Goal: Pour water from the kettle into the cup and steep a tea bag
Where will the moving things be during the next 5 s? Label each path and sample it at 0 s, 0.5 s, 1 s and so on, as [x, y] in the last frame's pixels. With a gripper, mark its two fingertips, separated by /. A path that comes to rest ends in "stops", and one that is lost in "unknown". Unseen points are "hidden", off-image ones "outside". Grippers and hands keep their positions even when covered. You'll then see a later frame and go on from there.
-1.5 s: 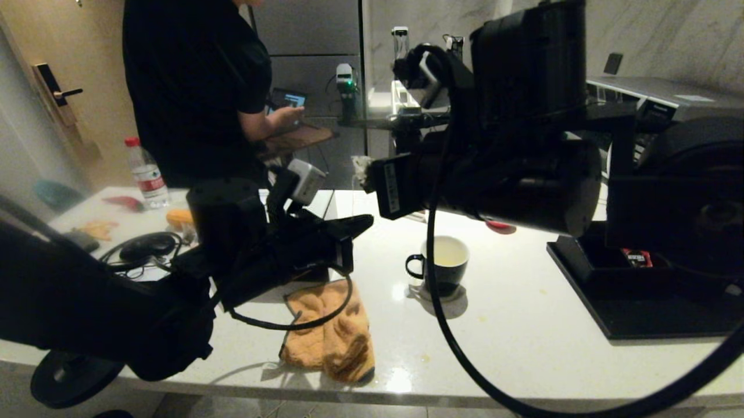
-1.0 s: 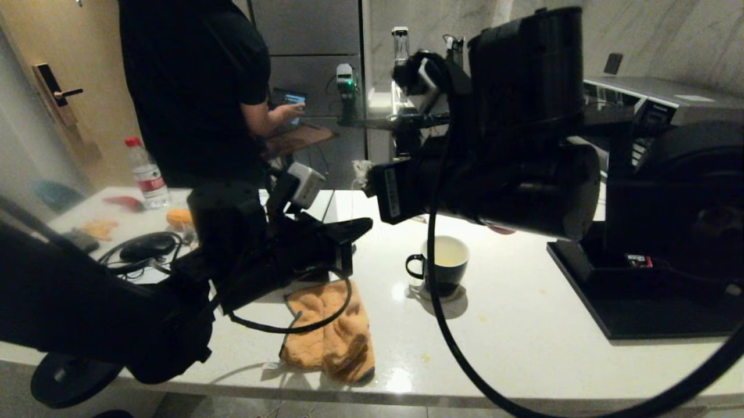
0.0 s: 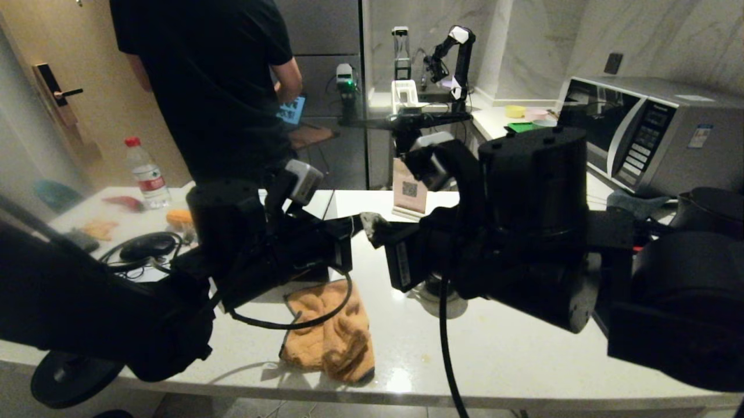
pyramid tea bag: [374, 228] [372, 248] [370, 268] [348, 248] [344, 247] [342, 266] [357, 265] [333, 275] [359, 289] [363, 296] [363, 301]
robot's left gripper: [364, 213]/[366, 214] [365, 214]/[366, 214] [365, 214]/[366, 214] [360, 212]/[362, 213] [357, 210]/[358, 210] [350, 217]/[352, 217] [350, 217]/[351, 217] [350, 223]/[351, 224] [349, 230]/[350, 231] [349, 237]/[350, 237] [347, 241]/[348, 242]
robot's right gripper: [377, 214]/[379, 213] [374, 231]/[376, 230] [368, 240]/[394, 228] [372, 250]/[423, 227] [405, 218]/[471, 199] [473, 167]/[546, 158] [578, 161]/[620, 158] outside outside outside outside

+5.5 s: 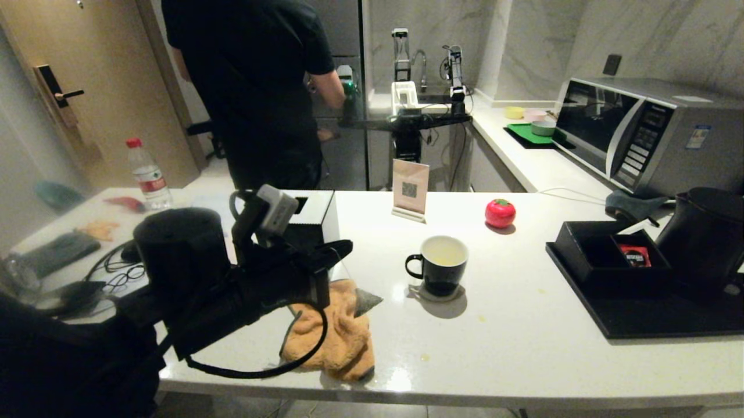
pyramid tea bag: [365, 302] [363, 286] [384, 252] [403, 232] [435, 235] [450, 248] [451, 253] [452, 258] [451, 260] [449, 260] hidden
robot's left gripper: [348, 240]/[349, 240] [357, 224]/[358, 225] [385, 189]/[386, 189] [411, 172]/[412, 172] [430, 181]/[431, 181] [441, 198]/[442, 199] [451, 215]/[452, 215] [453, 211]/[454, 212] [453, 207]/[454, 208] [444, 207]/[445, 208] [442, 216]/[443, 216]

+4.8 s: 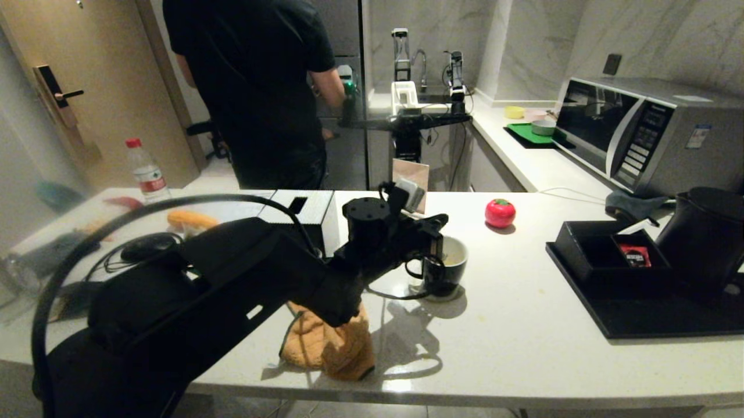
robot's left gripper: [442, 213]/[443, 213] [442, 222]/[443, 222] [444, 227]/[445, 228] [444, 217]/[445, 217] [446, 188]/[447, 189] [446, 191]/[447, 192] [449, 211]/[450, 211] [448, 230]/[449, 230] [453, 221]/[454, 221] [457, 195]/[458, 195] [459, 170]/[460, 170]

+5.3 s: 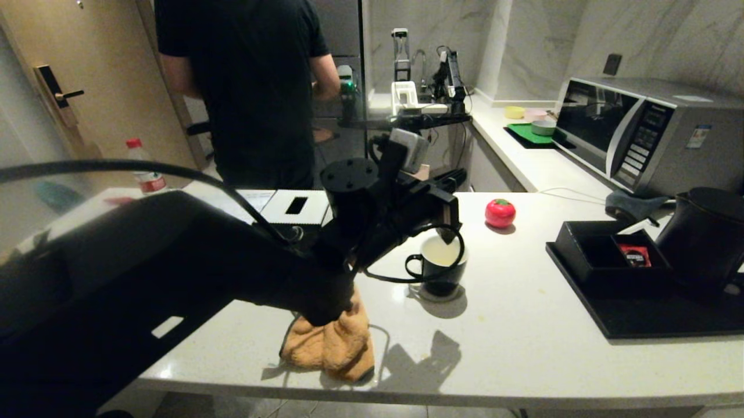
pyramid tea bag: [448, 231] [448, 243] [444, 260] hidden hidden hidden hidden [448, 245] [450, 245] [447, 240] [439, 231]
robot's left gripper: [459, 168]/[461, 168] [457, 182]/[459, 183] [449, 203]/[450, 204] [448, 217]/[449, 217] [446, 224]/[447, 224] [449, 218]/[450, 218] [451, 200]/[452, 200] [454, 189]/[456, 190] [453, 188]/[455, 188] [450, 182]/[451, 182] [444, 172]/[445, 173]

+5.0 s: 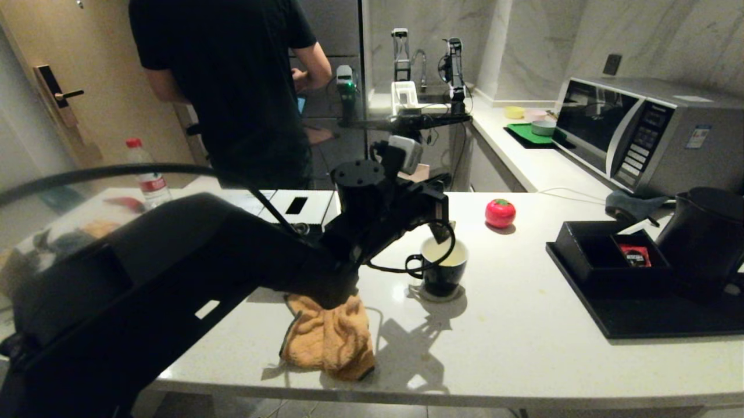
pyramid tea bag: [439, 231] [422, 206] [380, 189] [325, 181] [283, 178] [266, 182] [271, 197] [275, 204] [277, 208] [292, 202] [293, 207]
robot's left gripper: [444, 172]/[445, 173] [430, 147]/[431, 147] [396, 122]/[397, 122] [319, 123]/[320, 123] [272, 115]/[274, 115] [255, 121]/[256, 121] [259, 143]/[260, 143] [268, 159]/[269, 159] [276, 155]/[277, 155] [284, 150]/[286, 150] [290, 157]/[291, 157]

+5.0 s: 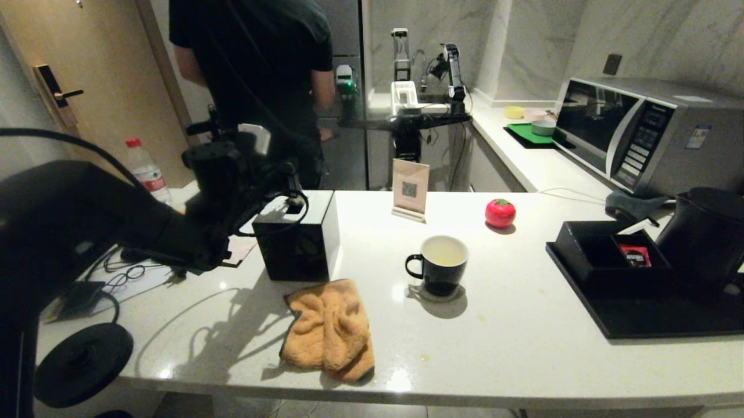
robot's left gripper: [290, 157]/[291, 157] [295, 160]/[296, 160] [287, 161]/[288, 161] [287, 164]/[288, 164] [290, 163]/[291, 163] [295, 166]/[296, 166] [297, 169]/[298, 169] [293, 153]/[294, 153] [291, 149]/[292, 149] [297, 171]/[298, 171] [290, 148]/[291, 148]

